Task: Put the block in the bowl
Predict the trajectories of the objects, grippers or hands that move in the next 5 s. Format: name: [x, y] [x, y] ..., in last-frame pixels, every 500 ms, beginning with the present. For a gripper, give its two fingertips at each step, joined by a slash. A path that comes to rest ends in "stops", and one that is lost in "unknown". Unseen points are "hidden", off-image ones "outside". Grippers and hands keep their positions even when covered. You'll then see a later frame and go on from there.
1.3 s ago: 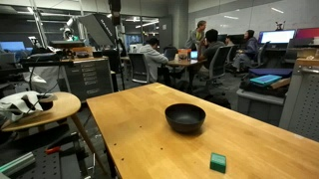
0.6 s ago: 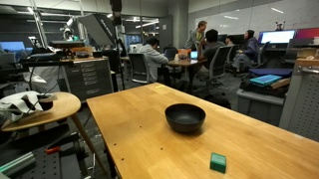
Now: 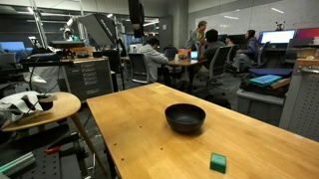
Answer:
green block: [218, 163] [218, 163] [218, 163] [218, 163] [218, 163] [218, 163] [218, 163] [219, 163] [220, 163] [225, 146] [220, 117]
gripper: [140, 38]/[142, 37] [164, 54]/[168, 49] [184, 85]/[187, 75] [204, 123]/[205, 106] [216, 144]/[217, 125] [219, 156]/[219, 135] [217, 168]/[217, 146] [219, 173]/[218, 157] [221, 170]/[220, 159] [226, 156]/[225, 146] [226, 122]/[223, 115]

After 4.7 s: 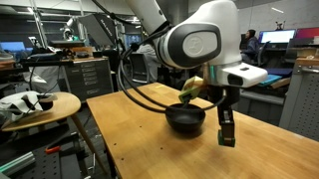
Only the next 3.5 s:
green block: [226, 138] [217, 107] [204, 108] [191, 111] [186, 117] [188, 123] stops
gripper: [228, 146]/[226, 137] [220, 112]/[218, 106] [199, 100]/[197, 96] [188, 110]/[186, 105] [188, 121]/[186, 116] [192, 120]/[188, 111] [194, 101]/[188, 92] [190, 84]/[182, 78]

